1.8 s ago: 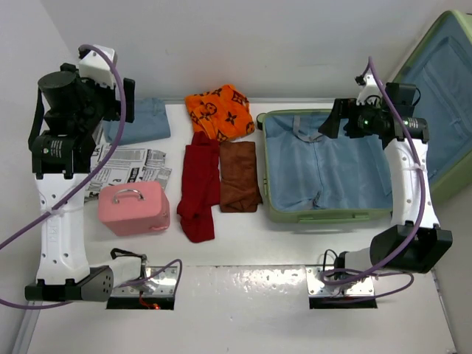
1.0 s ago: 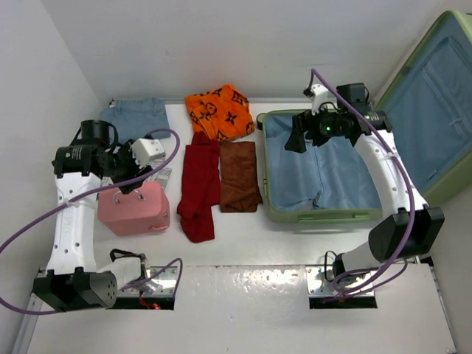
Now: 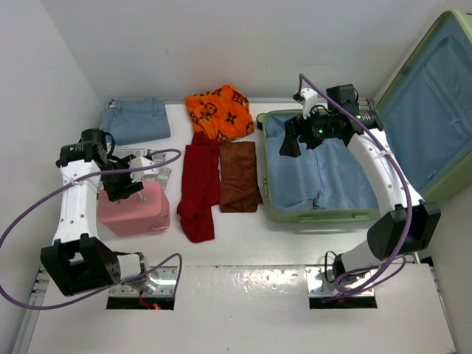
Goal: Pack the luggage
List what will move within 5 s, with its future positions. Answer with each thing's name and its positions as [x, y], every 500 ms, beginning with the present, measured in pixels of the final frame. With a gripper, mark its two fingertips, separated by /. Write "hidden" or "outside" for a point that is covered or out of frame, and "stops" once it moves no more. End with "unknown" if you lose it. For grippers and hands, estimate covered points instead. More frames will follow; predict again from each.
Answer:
pink vanity case with metal handle: [134, 208] [135, 209] [139, 200] [172, 163] [233, 148] [280, 148] [297, 156] [300, 170] [302, 182] [306, 183] [308, 183]
robot's left gripper: [124, 181]/[127, 196] [126, 191]/[126, 193] [129, 185]/[129, 187] [147, 136]/[148, 138] [233, 120]/[234, 123] [276, 121]/[277, 123] [294, 128]/[295, 130] [297, 146]/[297, 148] [301, 160]/[301, 162] [307, 164]/[308, 166] [314, 170]/[314, 172]
robot's right gripper: [280, 151]/[298, 140] [280, 152]/[298, 141] [282, 152]/[300, 140] [305, 136]/[327, 131] [344, 128]/[369, 129] [369, 129]/[396, 134] [370, 134]/[395, 140] [369, 137]/[394, 142] stops

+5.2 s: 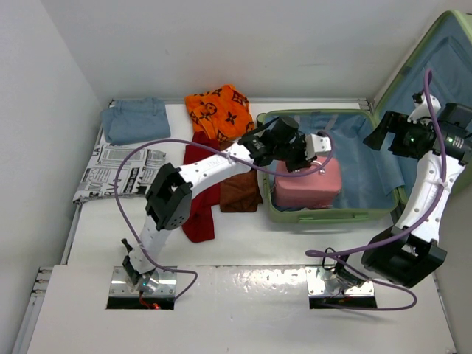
brown cloth: [239, 177] [239, 177] [239, 177] [239, 177] [239, 177] [239, 177] [239, 177] [239, 177] [237, 175] [234, 170] [261, 154]
robot's left gripper: [309, 162]/[310, 167] [306, 157]/[308, 166] [301, 162]/[303, 172] [298, 160]/[301, 171] [292, 127]/[299, 145] [203, 129]/[221, 135] [171, 134]/[190, 137] [158, 134]/[176, 135] [157, 134]/[174, 135] [154, 135]/[171, 135] [154, 132]/[171, 132]
robot's right gripper: [366, 140]/[391, 146] [351, 143]/[374, 146] [339, 146]/[358, 147] [333, 144]/[352, 144] [329, 145]/[342, 144] [307, 144]/[326, 139] [235, 168]/[240, 148] [242, 190]/[240, 169] [242, 190]/[240, 171] [241, 183]/[241, 183] [241, 135]/[242, 133]

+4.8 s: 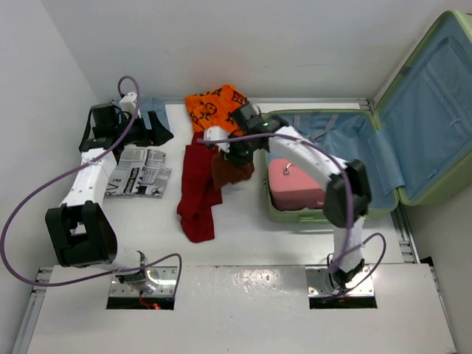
brown cloth: [232, 167] [304, 135] [344, 167] [352, 187] stops
dark red cloth: [200, 187] [200, 187] [200, 187] [200, 187] [200, 187] [201, 188] [206, 185] [221, 174] [230, 173] [233, 176] [234, 180]
robot's left gripper: [154, 134]/[171, 134] [158, 128]/[175, 129] [161, 128]/[179, 129] [170, 145]/[189, 147] [176, 170]/[199, 172] [184, 179]/[204, 180] [201, 179]/[204, 179] [220, 156]/[222, 157] [228, 158]/[229, 158] [235, 161]/[236, 162] [237, 160]/[237, 161]
robot's right gripper: [235, 161]/[235, 160] [311, 116]/[312, 115] [351, 164]/[352, 163] [344, 189]/[366, 184] [323, 151]/[347, 144] [307, 153]/[328, 144] [288, 157]/[306, 148] [260, 158]/[273, 152] [242, 179]/[250, 160] [237, 181]/[244, 161] [239, 171]/[240, 170]

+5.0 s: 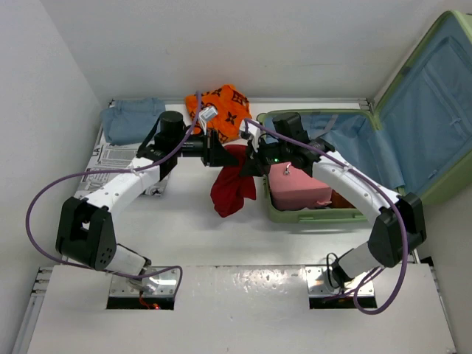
dark red cloth: [234, 180] [289, 145] [346, 174] [357, 186] stops
newspaper-print cloth: [124, 173] [124, 173] [124, 173] [124, 173] [124, 173] [124, 173] [133, 170] [169, 168] [186, 167] [188, 167] [216, 173]
robot's left gripper: [237, 160]/[238, 161] [202, 108]/[219, 116] [178, 110]/[200, 115] [145, 140]/[169, 138] [133, 167]/[157, 167] [138, 169]/[155, 169] [151, 168]/[151, 168] [195, 159]/[209, 161] [143, 139]/[158, 136] [150, 162]/[160, 159] [181, 175]/[183, 173]
robot's right gripper: [240, 170]/[240, 170] [303, 139]/[305, 137] [368, 166]/[370, 166] [351, 192]/[356, 190] [341, 167]/[364, 156] [322, 159]/[343, 147] [321, 158]/[342, 146] [317, 159]/[338, 145] [283, 154]/[294, 142] [272, 157]/[282, 145] [265, 163]/[276, 148]

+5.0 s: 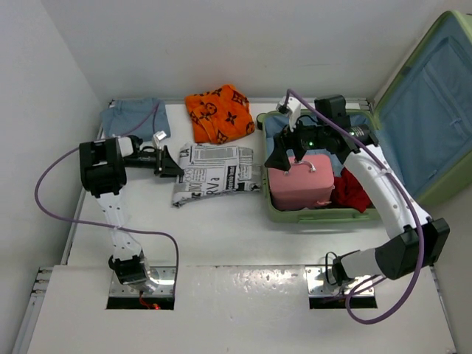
newspaper-print cloth: [216, 173] [223, 170] [225, 163] [226, 159] [228, 155] [229, 153] [231, 153] [239, 150] [271, 134] [304, 140] [325, 148]
robot's left gripper: [181, 175]/[183, 173] [197, 169]/[197, 169] [207, 154]/[207, 154] [207, 152]/[207, 152] [208, 142]/[208, 142] [213, 141]/[213, 141] [217, 138]/[217, 137] [204, 137]/[213, 121] [186, 124]/[197, 110] [186, 129]/[197, 116] [176, 133]/[192, 125]
robot's right gripper: [265, 163]/[276, 148] [253, 172]/[269, 151] [227, 181]/[244, 159] [200, 176]/[219, 156] [191, 167]/[213, 149] [202, 155]/[226, 141] [211, 158]/[232, 147] [243, 150]/[245, 149] [302, 122]/[304, 122] [349, 150]/[351, 151] [351, 140]/[371, 144]

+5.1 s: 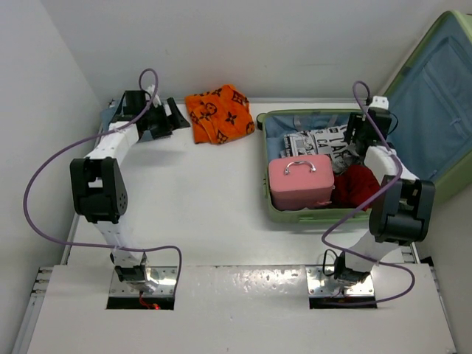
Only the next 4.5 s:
blue denim cloth: [136, 121] [136, 121] [136, 121] [136, 121] [158, 137] [194, 147] [199, 142] [204, 145] [207, 147] [214, 144]
robot's left gripper: [171, 130]/[187, 123] [150, 117]/[170, 123] [130, 121]/[142, 135] [137, 132]/[143, 143] [161, 139]/[161, 139] [209, 140]/[209, 140] [212, 130]/[212, 130] [217, 132]/[217, 132] [220, 135]/[220, 135] [211, 137]/[225, 122]
robot's right gripper: [352, 133]/[373, 137] [321, 111]/[345, 108] [303, 124]/[323, 118] [286, 134]/[305, 127] [277, 153]/[298, 151] [263, 147]/[284, 150] [229, 149]/[250, 147] [214, 149]/[234, 144] [211, 152]/[229, 147] [222, 146]/[223, 146]

